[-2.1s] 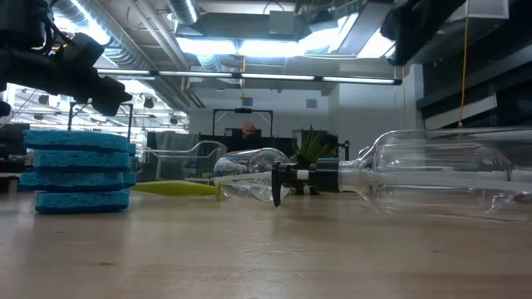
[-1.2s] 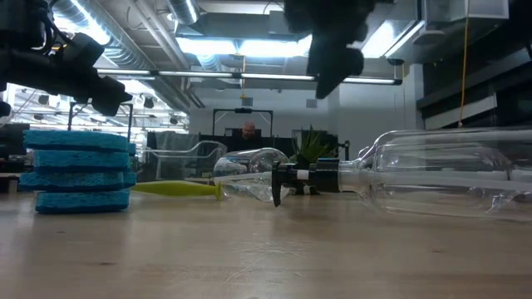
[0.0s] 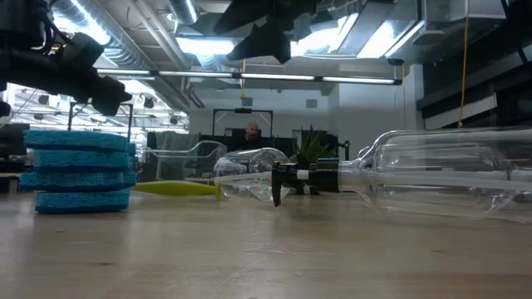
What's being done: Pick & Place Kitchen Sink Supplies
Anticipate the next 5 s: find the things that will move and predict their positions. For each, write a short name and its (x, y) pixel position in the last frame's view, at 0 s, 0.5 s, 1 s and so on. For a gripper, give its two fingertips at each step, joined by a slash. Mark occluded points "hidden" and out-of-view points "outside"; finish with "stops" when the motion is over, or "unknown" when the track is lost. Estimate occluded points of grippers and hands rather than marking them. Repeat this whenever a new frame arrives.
green dish brush: (156, 186) (156, 186) (156, 186) (156, 186) (156, 186) (156, 186) (156, 186) (155, 185) (156, 145) (166, 68) (183, 42)
robot's left gripper: (125, 95)/(132, 99) (139, 90)/(144, 92) (150, 73)/(145, 69) (150, 74)/(146, 61) (136, 94)/(131, 83) (132, 129)/(124, 123) (118, 171)/(111, 170) (100, 200)/(93, 201) (114, 161)/(113, 160) (174, 67)/(174, 63) (209, 38)/(209, 33)
robot's right gripper: (217, 23)/(230, 49) (218, 25)/(232, 49) (220, 29)/(233, 51) (219, 27)/(234, 52) (223, 35)/(240, 58) (247, 53)/(261, 71) (273, 52)/(281, 67) (271, 50)/(279, 65) (257, 33)/(265, 54) (231, 8)/(243, 33) outside/(228, 7)

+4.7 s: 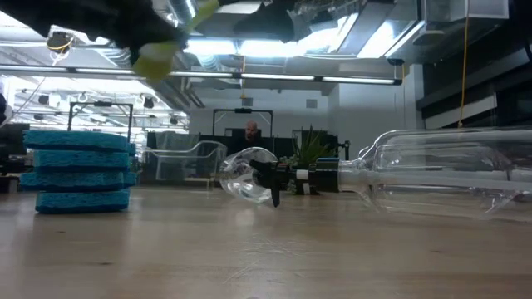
green dish brush: (173, 41) (190, 43) (217, 52) (269, 75) hidden hidden hidden hidden (529, 71) stops
robot's left gripper: (192, 44)/(192, 39) (218, 36)/(217, 31) (220, 40)/(221, 30) (218, 59)/(221, 46) (219, 60)/(221, 46) (217, 69)/(218, 55) (216, 61)/(215, 46) (216, 60)/(215, 45) (216, 61)/(215, 45) (215, 62)/(214, 47) (211, 68)/(207, 56)
robot's right gripper: outside/(234, 20) outside/(227, 4) outside outside/(269, 4) outside outside outside outside outside outside outside

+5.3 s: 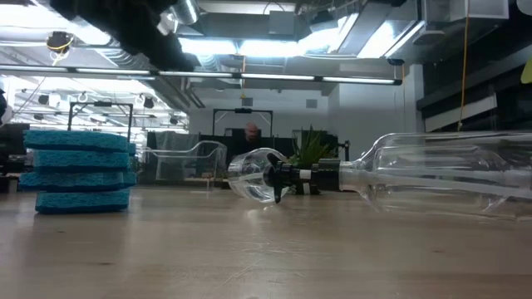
robot's left gripper: (191, 71)/(181, 62) (138, 109)/(126, 99) (128, 127)/(116, 118) (132, 128)/(127, 119) (119, 126)/(119, 111) (110, 123)/(115, 105) (100, 115)/(109, 95) (111, 118)/(110, 99) (112, 135)/(97, 122) (109, 155)/(94, 146) (108, 150)/(105, 148)
robot's right gripper: outside outside outside outside outside/(413, 13) outside/(426, 29) (446, 45)/(426, 71) stops

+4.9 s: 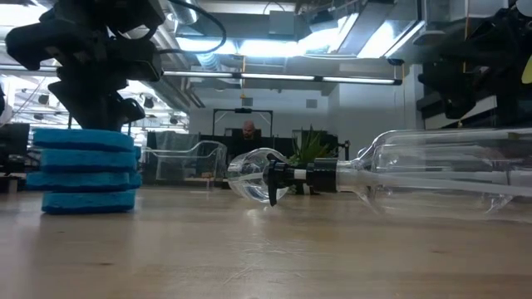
blue sponge: (86, 141) (87, 140) (87, 141) (83, 140) (72, 132) (75, 124) (128, 99) (181, 75) (204, 76) (189, 111) (194, 129)
blue sponge: (89, 161) (89, 160) (90, 161) (87, 161) (77, 158) (69, 159) stops
blue sponge: (84, 181) (85, 181) (86, 182) (84, 182) (75, 181) (67, 182) stops
blue sponge: (89, 202) (90, 202) (91, 203) (88, 204) (80, 204) (73, 205) stops
robot's left gripper: (110, 152)/(103, 147) (112, 148)/(112, 148) (116, 150)/(110, 145) (113, 148)/(103, 136) (97, 151)/(93, 147) (106, 125)/(106, 125) (185, 47)/(185, 47) (213, 50)/(213, 50) (185, 69)/(185, 69) (188, 101)/(189, 101) (200, 121)/(200, 121)

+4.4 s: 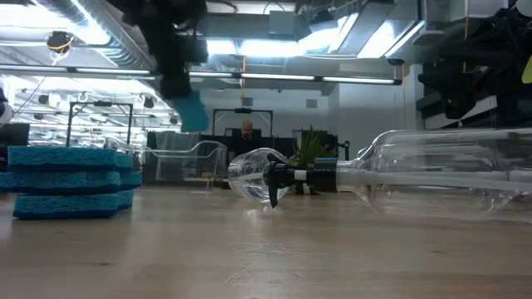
blue sponge: (188, 107) (193, 125) (198, 144) (199, 154) (199, 160) (199, 165) stops
robot's left gripper: (186, 96)/(186, 96) (199, 119)/(199, 119) (201, 125)/(201, 125) (198, 137)/(198, 137) (194, 145)/(194, 145) (197, 141)/(197, 142) (198, 133)/(200, 137) (204, 107)/(205, 106) (158, 97)/(149, 85) (106, 132)/(95, 117) (102, 136)/(91, 121)

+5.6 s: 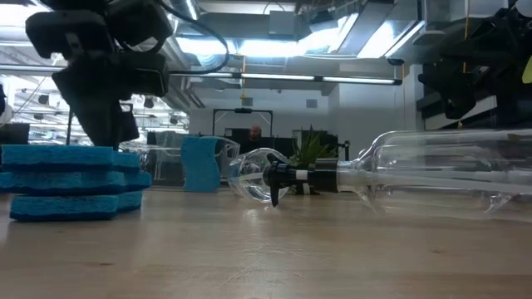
blue sponge: (68, 159) (68, 159) (66, 148) (112, 121) (157, 93) (189, 77) (176, 105) (182, 138) (194, 137) (206, 136) (215, 135)
robot's left gripper: (108, 157)/(100, 142) (95, 164)/(85, 149) (94, 162)/(94, 162) (135, 104)/(135, 104) (175, 72)/(175, 72) (173, 63)/(173, 64) (171, 92)/(171, 92) (182, 123)/(182, 123) (208, 121)/(208, 121) (219, 114)/(219, 114) (213, 117)/(213, 117)

